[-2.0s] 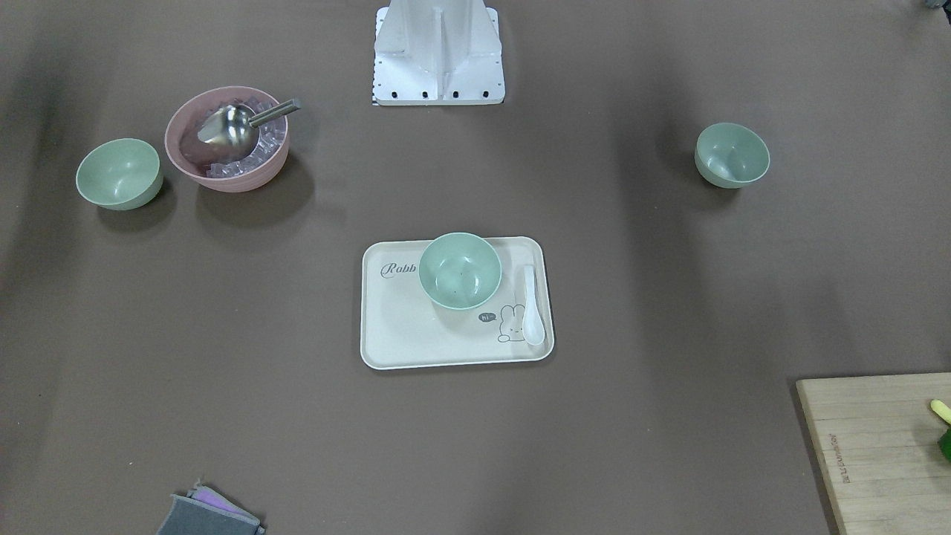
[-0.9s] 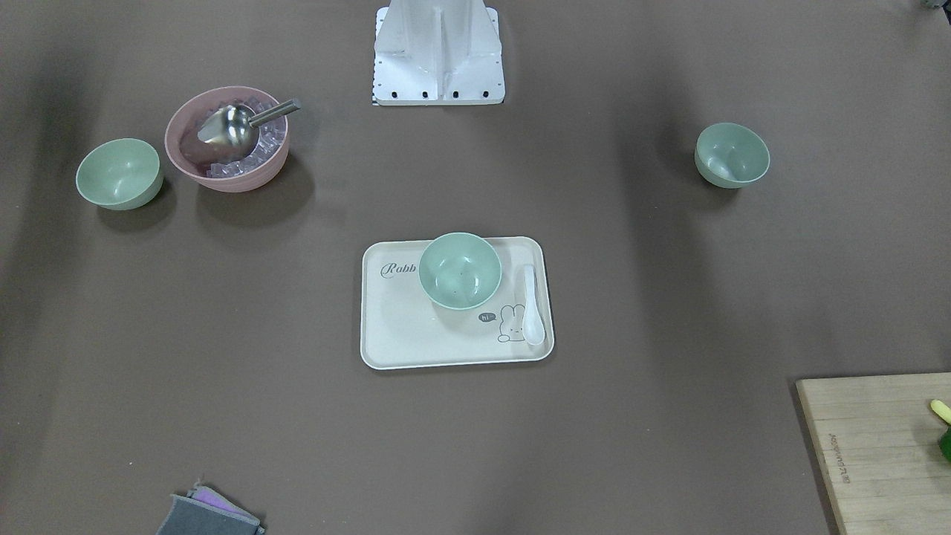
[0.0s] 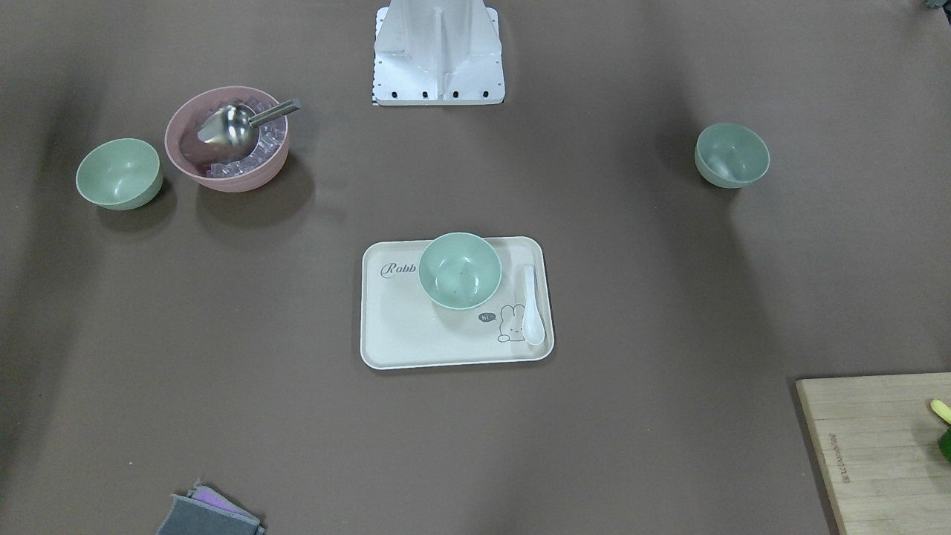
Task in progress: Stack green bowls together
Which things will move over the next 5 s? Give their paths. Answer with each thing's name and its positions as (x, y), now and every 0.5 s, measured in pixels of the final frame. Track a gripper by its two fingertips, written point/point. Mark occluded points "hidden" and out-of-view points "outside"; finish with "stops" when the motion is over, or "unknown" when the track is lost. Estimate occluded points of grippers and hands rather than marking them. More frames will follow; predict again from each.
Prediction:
green bowl: (731, 155) (731, 155) (731, 155) (731, 155) (731, 155) (731, 155) (731, 154) (717, 153) (677, 164) (604, 198) (520, 240)
robot's left gripper: outside (942, 197)/(896, 177) (862, 186)/(816, 173) (817, 185)/(775, 177) (795, 174)/(762, 165) (782, 169)/(755, 160) (772, 167)/(756, 162) (756, 162)/(754, 161) (719, 173)/(717, 173) (640, 199)/(638, 198) (560, 236)/(558, 236)
robot's right gripper: outside outside (17, 193)/outside stops

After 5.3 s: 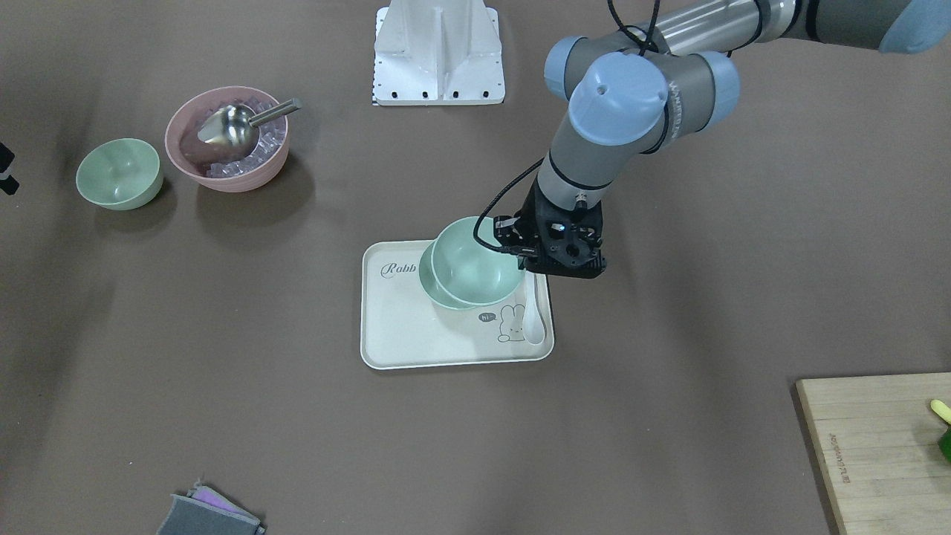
green bowl: (477, 262) (470, 264) (463, 265) stops
robot's left gripper: (527, 266)/(525, 266) (495, 280)/(493, 280) (504, 272)/(503, 272) stops

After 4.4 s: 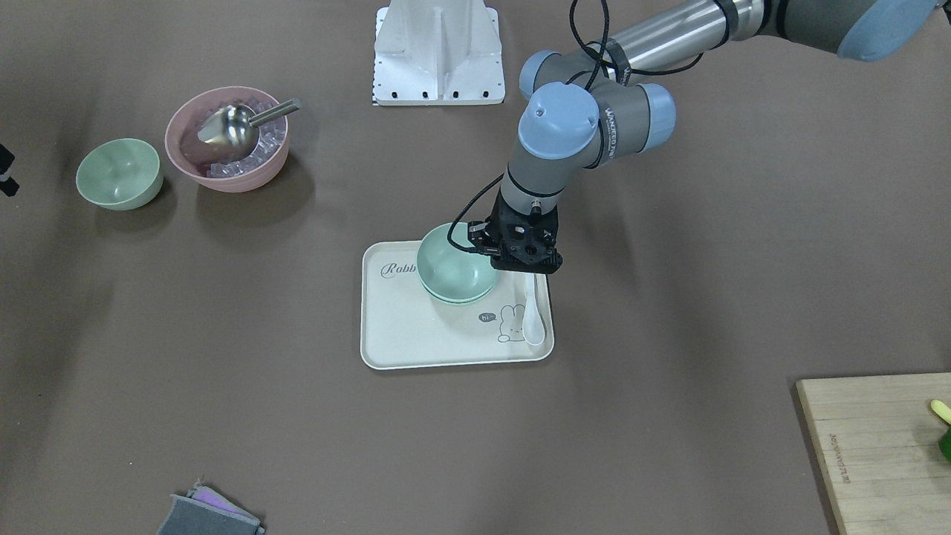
robot's left gripper: (501, 267)/(499, 267) (499, 269)/(498, 269) (510, 273)/(478, 269) (590, 262)/(534, 251) (785, 265)/(728, 243) (892, 241)/(835, 221) (904, 239)/(846, 220) (906, 239)/(848, 220) (907, 238)/(849, 219) (908, 237)/(851, 218) (915, 230)/(857, 212)
robot's right gripper: (14, 194)/outside (14, 194)/outside (15, 194)/outside (15, 193)/outside (38, 185)/outside (73, 183)/(19, 189) (91, 179)/(39, 187) (99, 179)/(56, 186) (93, 183)/(72, 186) (88, 184)/(80, 185) (90, 187)/(87, 187)

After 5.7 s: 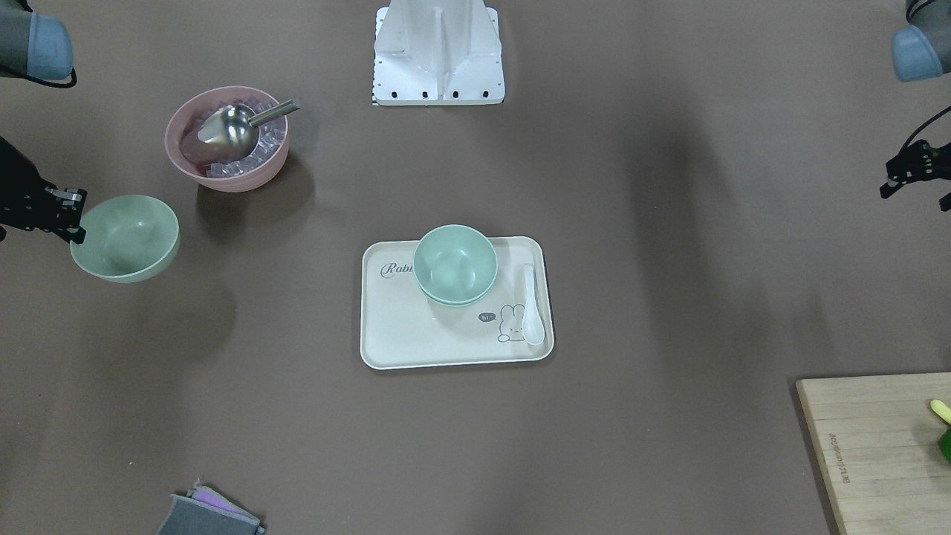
green bowl: (125, 238) (231, 236) (347, 228) (398, 242) (450, 256) (461, 260) stops
robot's left gripper: (938, 208)/(883, 195) outside outside outside stops
robot's right gripper: (82, 238)/(79, 239) (175, 238)/(171, 238) (306, 223)/(303, 223) (408, 254)/(406, 253) (423, 255)/(420, 254) (419, 253)/(416, 252) (415, 254)/(412, 254) (415, 255)/(412, 254) (416, 254)/(414, 253) (426, 255)/(411, 253) (413, 271)/(358, 264)

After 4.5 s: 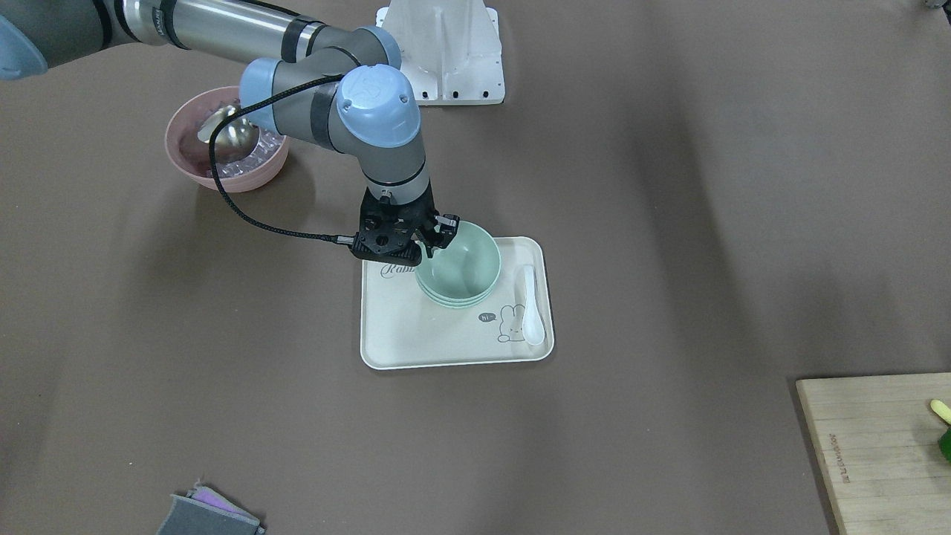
robot's right gripper: (428, 256)/(408, 253) (406, 272)/(349, 266) (278, 258)/(212, 256) (78, 249)/(3, 255) outside outside outside outside stops

